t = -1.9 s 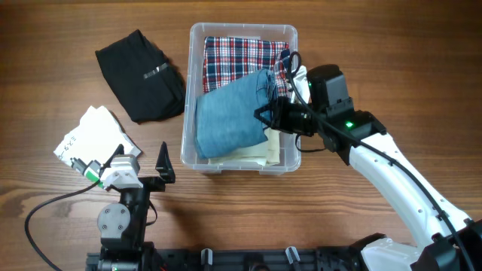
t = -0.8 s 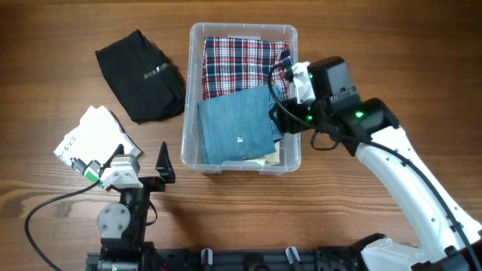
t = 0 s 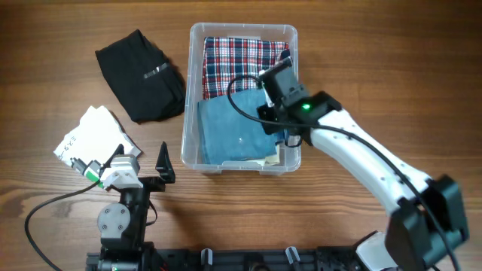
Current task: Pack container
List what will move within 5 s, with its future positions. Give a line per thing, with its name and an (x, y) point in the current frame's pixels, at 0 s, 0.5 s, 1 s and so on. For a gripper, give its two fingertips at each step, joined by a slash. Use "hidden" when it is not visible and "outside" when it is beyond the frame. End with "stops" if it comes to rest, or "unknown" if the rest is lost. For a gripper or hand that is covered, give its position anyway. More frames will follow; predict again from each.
folded blue jeans: (239, 126) (243, 131) (244, 131) (244, 131) (244, 131) (244, 131) (244, 131) (244, 131) (246, 131) (248, 131) (250, 131)
robot's left gripper: (122, 145)/(162, 143) (122, 145)/(162, 143) (122, 145)/(162, 143) (122, 145)/(162, 143) (122, 145)/(162, 143) (125, 144)/(165, 143) (130, 127)/(169, 122) (159, 111)/(164, 110) (185, 122)/(185, 122) (181, 121)/(191, 120) (119, 97)/(151, 77)
robot's right gripper: (270, 111)/(271, 111) (271, 136)/(272, 136) (267, 128)/(268, 128) (363, 89)/(399, 101) (377, 89)/(416, 105) stops

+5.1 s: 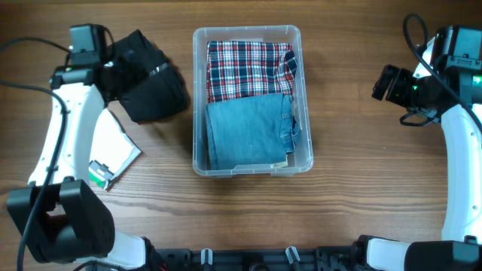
folded black garment: (142, 78) (143, 78) (144, 78) (144, 78) (133, 67) (141, 56) (197, 60) (254, 65) (247, 74) stops
robot's left gripper: (110, 91)/(140, 70) (116, 89)/(140, 65) (118, 97)/(142, 73) (126, 99)/(141, 84) (129, 92)/(129, 91) (118, 39)/(119, 38) (236, 52)/(237, 53) (244, 69)/(245, 69) (224, 88)/(233, 84) (212, 47)/(222, 44) (241, 33)/(241, 33)

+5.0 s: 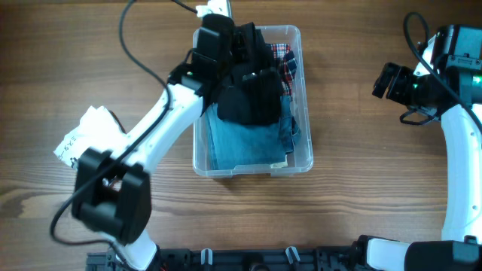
white printed t-shirt: (98, 147) (98, 147) (98, 147) (98, 147) (98, 147) (98, 147) (98, 147) (98, 147) (99, 146) (99, 139) (103, 134)
robot's left gripper: (241, 33)/(241, 33) (248, 55)/(248, 55) (264, 84)/(265, 84) (240, 65)/(240, 65) (83, 126)/(89, 119) (78, 171)/(98, 136) (85, 178)/(104, 145) (84, 180)/(103, 148) (88, 180)/(107, 149) (91, 173)/(107, 145) (101, 158)/(102, 156)

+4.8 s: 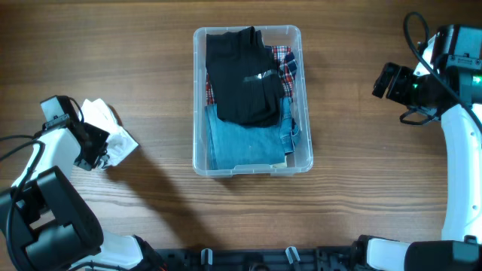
folded blue jeans: (251, 131) (251, 131) (251, 131) (251, 131) (251, 131) (251, 131) (251, 131) (253, 129) (258, 123) stops
folded black garment: (244, 76) (244, 76) (244, 76) (244, 76) (244, 76) (244, 76) (244, 76) (246, 74) (250, 68) stops
white printed t-shirt: (99, 135) (108, 132) (212, 89) (233, 111) (246, 126) (246, 126) (246, 127) (249, 125) (255, 118) stops
clear plastic bin: (251, 100) (251, 100) (251, 100) (251, 100) (251, 100) (251, 100) (251, 100) (253, 98) (258, 93) stops
robot's left gripper: (102, 155)/(103, 153) (102, 145)/(104, 142) (204, 100)/(207, 99) (247, 129)/(250, 128) (231, 136)/(240, 134) (215, 140)/(245, 133) (247, 96)/(247, 96) (261, 102)/(261, 102) (266, 96)/(266, 96) (262, 99)/(262, 99) (259, 132)/(259, 132)

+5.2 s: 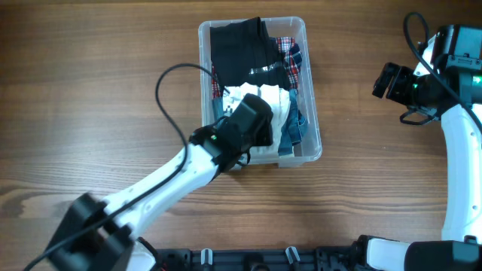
robot's left gripper: (264, 123)/(264, 123) (258, 36)/(258, 36) (241, 26)/(241, 26) outside (274, 31)/(274, 31) (277, 37)/(277, 37) (278, 40)/(278, 40) (278, 40)/(278, 40) (278, 36)/(278, 36) (177, 5)/(219, 6) (98, 43)/(138, 33)

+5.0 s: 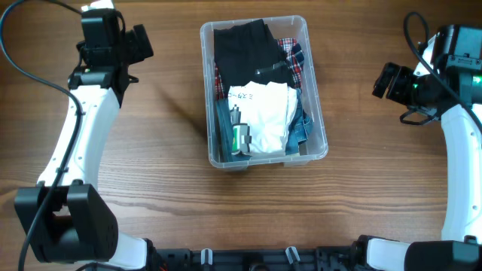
robot's left gripper: (98, 43)/(138, 33) (97, 46)/(136, 36) (97, 46)/(137, 36) (96, 46)/(136, 36) (96, 46)/(136, 36) (96, 46)/(136, 36) (96, 46)/(136, 36) (96, 46)/(136, 36) (96, 46)/(136, 36) (96, 55)/(137, 46) (50, 88)/(106, 74)
robot's right gripper: (378, 84)/(417, 100) (378, 84)/(417, 100) (371, 87)/(419, 96) (420, 168)/(479, 167) (389, 169)/(438, 167) (347, 138)/(389, 126) (339, 137)/(380, 131) (333, 142)/(372, 137) stops

